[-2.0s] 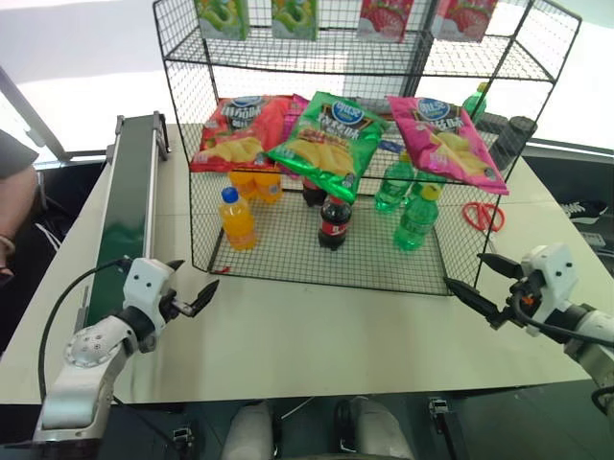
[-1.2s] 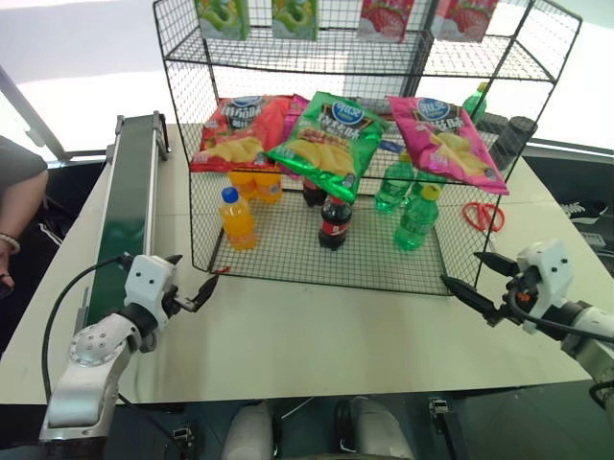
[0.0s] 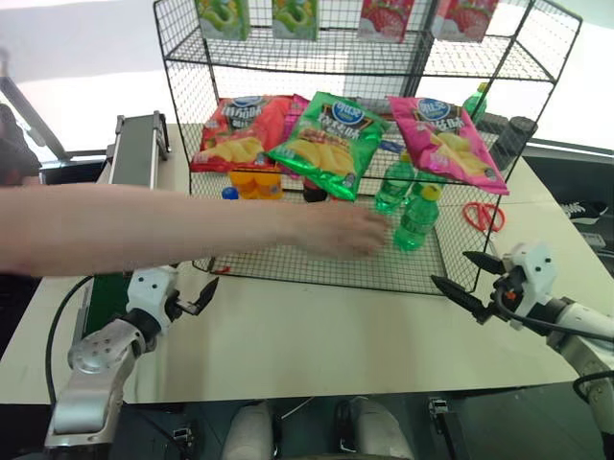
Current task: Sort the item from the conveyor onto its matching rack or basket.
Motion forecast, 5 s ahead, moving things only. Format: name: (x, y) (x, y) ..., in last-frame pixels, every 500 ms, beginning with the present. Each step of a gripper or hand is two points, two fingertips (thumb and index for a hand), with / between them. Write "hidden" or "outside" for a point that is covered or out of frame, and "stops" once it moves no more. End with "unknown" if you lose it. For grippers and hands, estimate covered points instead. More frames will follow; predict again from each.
green soda bottle with yellow cap: (417, 219) (417, 219) (414, 228) (297, 206) (59, 103) (107, 101) (123, 110) (122, 121) (119, 134) (116, 149) (112, 165)
left gripper: (184, 258)/(219, 277) (187, 256)/(224, 274) (189, 254)/(225, 273) (191, 255)/(227, 274) (190, 258)/(227, 276) (164, 265)/(207, 276) (85, 275)/(138, 265) (77, 280)/(132, 265) (75, 283)/(130, 268) (76, 282)/(132, 267) (83, 280)/(138, 267)
right gripper: (430, 275)/(461, 252) (428, 269)/(460, 246) (422, 270)/(455, 248) (422, 275)/(454, 255) (416, 281)/(447, 259) (397, 274)/(426, 249) (365, 282)/(388, 250) (347, 286)/(368, 251) (337, 289)/(357, 253) stops
hand on the left: outside outside outside (14, 256)/(31, 276) (3, 282)/(22, 287) (8, 289)/(30, 290) (7, 289)/(29, 290) (5, 292)/(25, 292) (8, 296)/(24, 293) (0, 290)/(6, 300) outside
hand on the right: (370, 212)/(390, 222) (403, 190)/(450, 197) (418, 199)/(438, 204) (353, 184)/(376, 188) outside (82, 80)/(95, 74) (54, 87)/(79, 61) outside outside outside outside

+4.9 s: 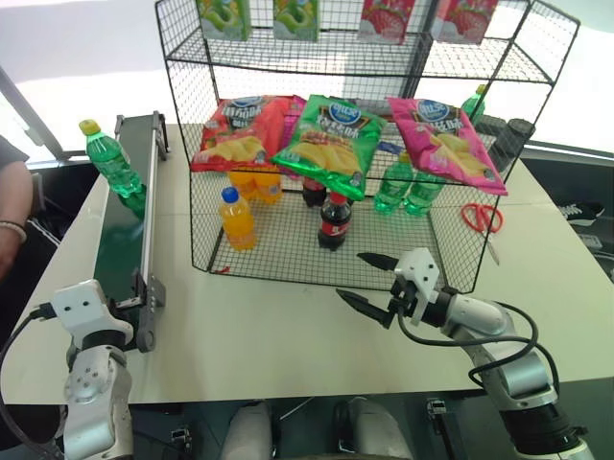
green soda bottle with yellow cap: (113, 161) (108, 179) (104, 199) (100, 222) (94, 246) (103, 262) (184, 251) (273, 250) (320, 263) (335, 257) (380, 241)
left gripper: (83, 281)/(137, 267) (86, 277)/(140, 264) (84, 272)/(139, 261) (75, 267)/(133, 259) (74, 268)/(127, 257) (91, 263)/(132, 255) (175, 248)/(211, 259) (264, 244)/(291, 271) (314, 253)/(334, 289) (310, 252)/(332, 286) (268, 255)/(297, 286)
right gripper: (335, 288)/(357, 254) (334, 290)/(355, 255) (333, 291)/(353, 255) (331, 290)/(351, 254) (330, 292)/(350, 255) (327, 289)/(346, 252) (319, 273)/(337, 233) (311, 271)/(328, 233) (301, 276)/(324, 239) (314, 267)/(338, 240) (361, 239)/(392, 226)

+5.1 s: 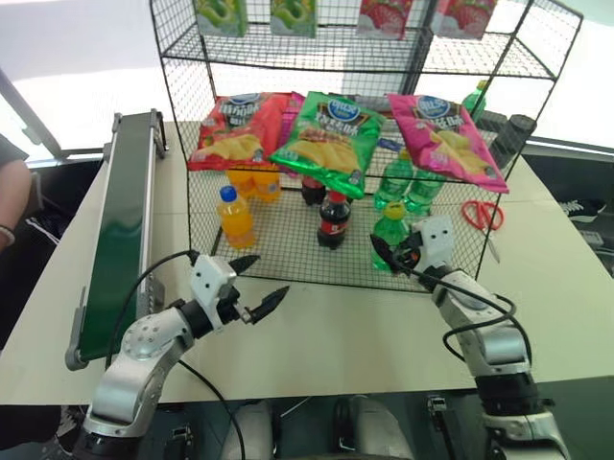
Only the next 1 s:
green soda bottle with yellow cap: (390, 238) (412, 222) (417, 228)
left gripper: (260, 256)/(290, 286) (276, 246)/(306, 281) (275, 248)/(305, 282)
right gripper: (370, 234)/(403, 223) (394, 214)/(429, 215) (400, 219)/(436, 222)

